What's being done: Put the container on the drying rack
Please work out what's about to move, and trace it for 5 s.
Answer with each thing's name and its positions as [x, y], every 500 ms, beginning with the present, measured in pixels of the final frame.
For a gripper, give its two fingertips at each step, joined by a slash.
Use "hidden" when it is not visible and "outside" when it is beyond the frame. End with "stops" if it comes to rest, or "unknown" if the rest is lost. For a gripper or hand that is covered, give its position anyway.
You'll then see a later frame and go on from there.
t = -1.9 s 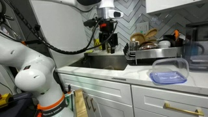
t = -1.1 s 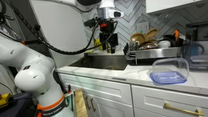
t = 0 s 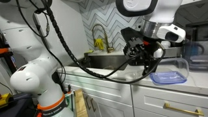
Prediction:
clear plastic container with blue lid: [170, 71] [170, 71] [170, 71] hidden [170, 71] [170, 71] [169, 69] [169, 68] [166, 66] [160, 63] [151, 52]
gripper: [144, 75]/[137, 62] [159, 92]/[152, 74] [163, 95]/[156, 76] [162, 93]/[159, 74] [166, 89]/[164, 72] [164, 85]/[163, 78] [163, 84]/[163, 79] [164, 80]/[164, 78] [163, 75]/[162, 73] [160, 68]/[159, 66] [152, 52]/[151, 51]

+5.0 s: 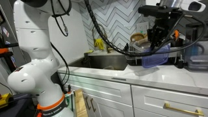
clear plastic container with blue lid: [151, 52] [150, 49] [139, 34] [134, 30] [137, 27] [141, 30] [144, 33] [146, 34] [146, 35] [146, 36] [145, 37]
gripper: [152, 52]/[151, 51] [153, 50]/[151, 49] [143, 29]/[141, 29] [137, 25]/[136, 25] [142, 22]/[141, 23] [147, 24]/[145, 25] [149, 27]/[148, 28] [151, 29]/[150, 30] [152, 29]/[151, 30] [152, 30]/[150, 31] [149, 31]/[148, 32]

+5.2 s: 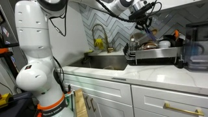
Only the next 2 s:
clear plastic container with blue lid: [145, 38] [147, 40] [149, 41] stops
gripper: [149, 32]/[148, 33] [151, 33]/[147, 35] [153, 24]/[142, 31] [145, 20]/[133, 26] [140, 18]/[128, 21]

